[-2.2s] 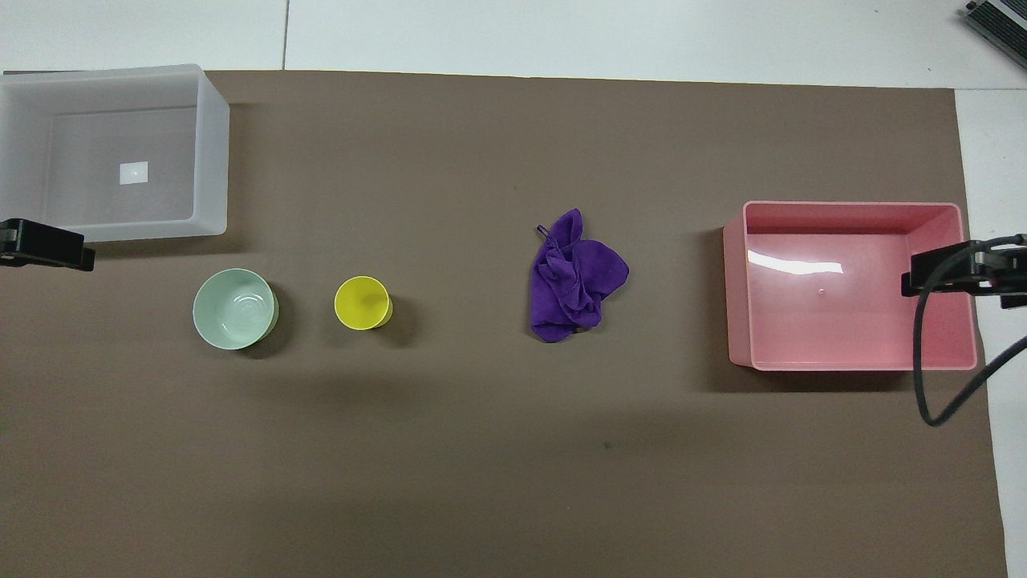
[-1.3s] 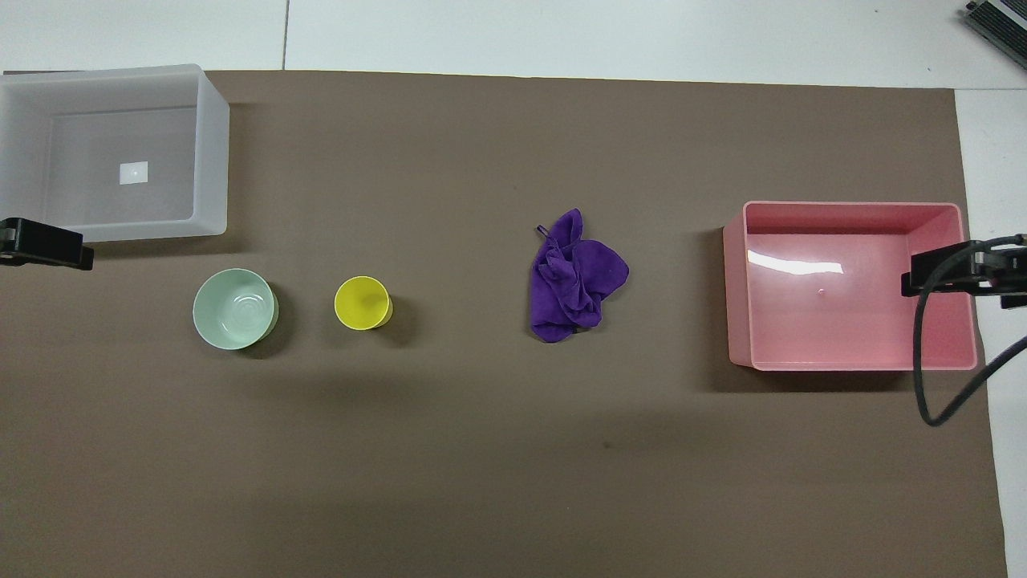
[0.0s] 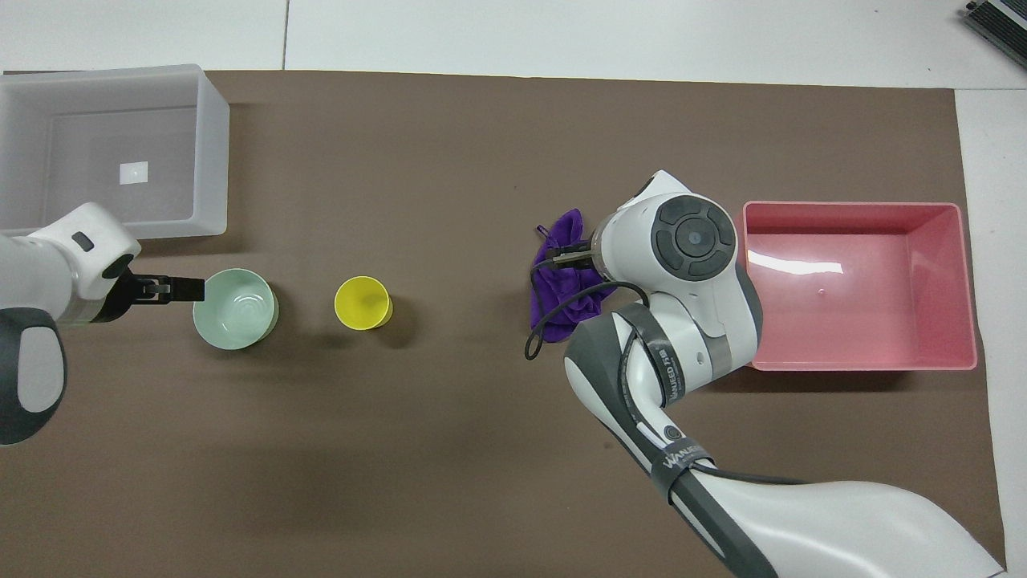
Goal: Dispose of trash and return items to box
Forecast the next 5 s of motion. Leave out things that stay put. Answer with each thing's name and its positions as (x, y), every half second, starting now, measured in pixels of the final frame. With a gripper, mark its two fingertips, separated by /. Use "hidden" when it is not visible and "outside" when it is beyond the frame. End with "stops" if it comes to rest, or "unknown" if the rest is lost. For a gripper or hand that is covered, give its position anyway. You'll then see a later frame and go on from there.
pale green bowl: (234, 308) (234, 308) (244, 308) (223, 295) (156, 226) (113, 153) (131, 141) (138, 150) stops
purple cloth: (575, 279) (575, 279) (579, 276) (592, 284) (655, 269) (760, 247) (837, 260) (823, 286) (810, 295) stops
robot's left gripper: (211, 297)/(149, 298) (234, 310)/(178, 311) (214, 309)/(205, 309) (166, 279)/(164, 279) (78, 196)/(76, 196) (75, 140)/(73, 140) (96, 145)/(94, 145) (108, 152)/(97, 153) (119, 125)/(58, 129) (191, 183)/(123, 183) (298, 249)/(235, 250)
robot's right gripper: (613, 257)/(557, 264) (603, 271)/(552, 281) (586, 277)/(576, 278) (606, 274)/(601, 274) (671, 253)/(665, 253) (818, 226)/(811, 226) (872, 256)/(867, 255) (835, 278)/(830, 277) (863, 267)/(816, 261) (913, 256)/(841, 250) (996, 271)/(910, 264)

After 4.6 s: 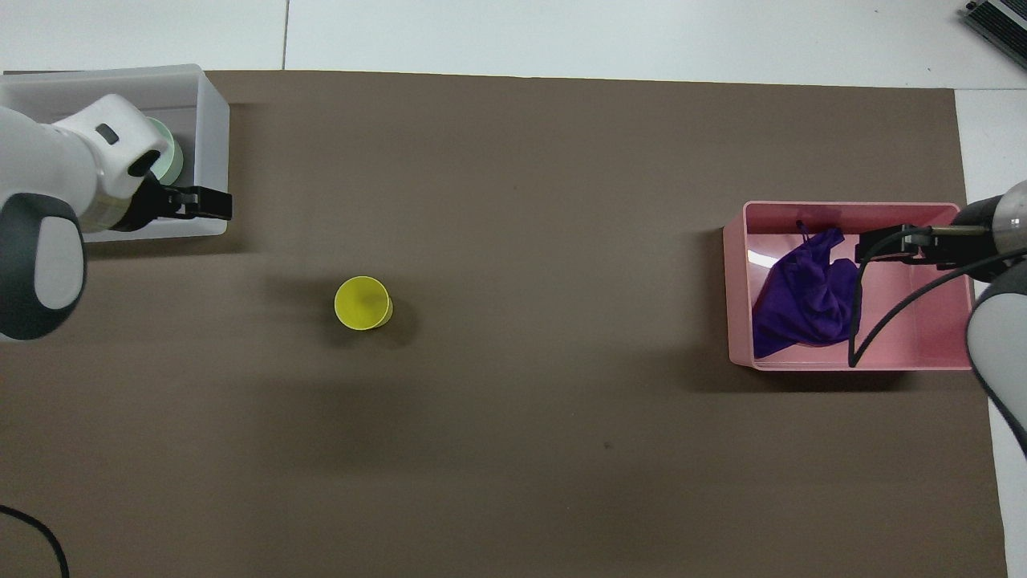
yellow cup: (363, 303) (363, 303) (363, 303) (350, 283) (280, 228) (117, 151) (118, 147) (131, 151) stops
robot's left gripper: (225, 210)/(157, 210) (318, 261)/(257, 261) (360, 291)/(314, 290) (336, 284)/(334, 284) (219, 203)/(217, 203) (70, 150)/(68, 151) (83, 142)/(81, 143) (106, 157)/(104, 158) (122, 147)/(88, 151) (159, 158)/(90, 153) (153, 231)/(74, 221)
robot's right gripper: (936, 260)/(860, 253) (1018, 277)/(929, 268) (1020, 285)/(931, 275) (1020, 285)/(932, 276) (1022, 286)/(933, 276) (1018, 292)/(928, 284) (1015, 289)/(924, 282) (1014, 291)/(923, 282) (1005, 290)/(915, 282) stops

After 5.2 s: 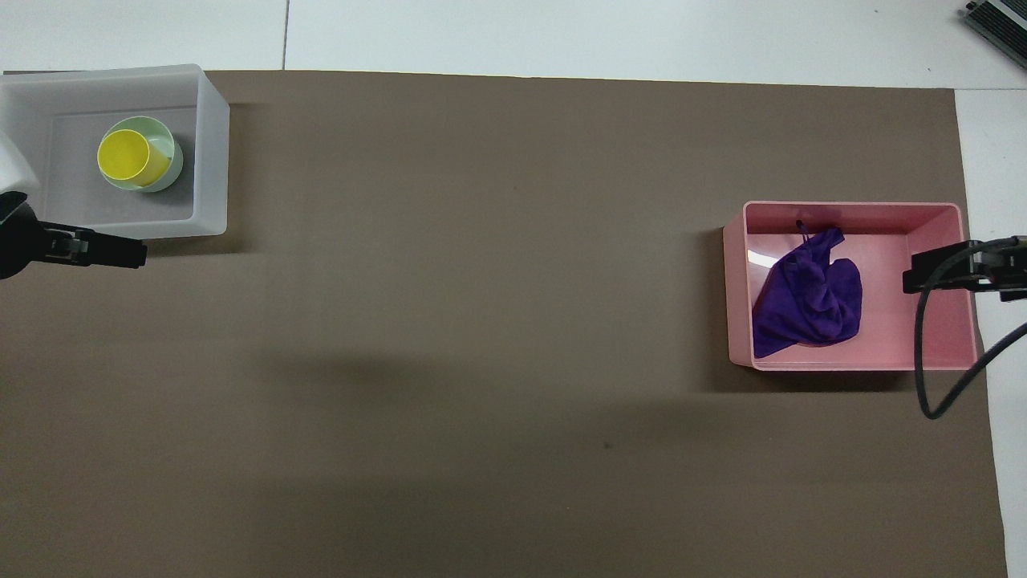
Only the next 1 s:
robot's left gripper: (139, 250)/(57, 240) (94, 248)/(2, 238) (100, 248)/(9, 242)

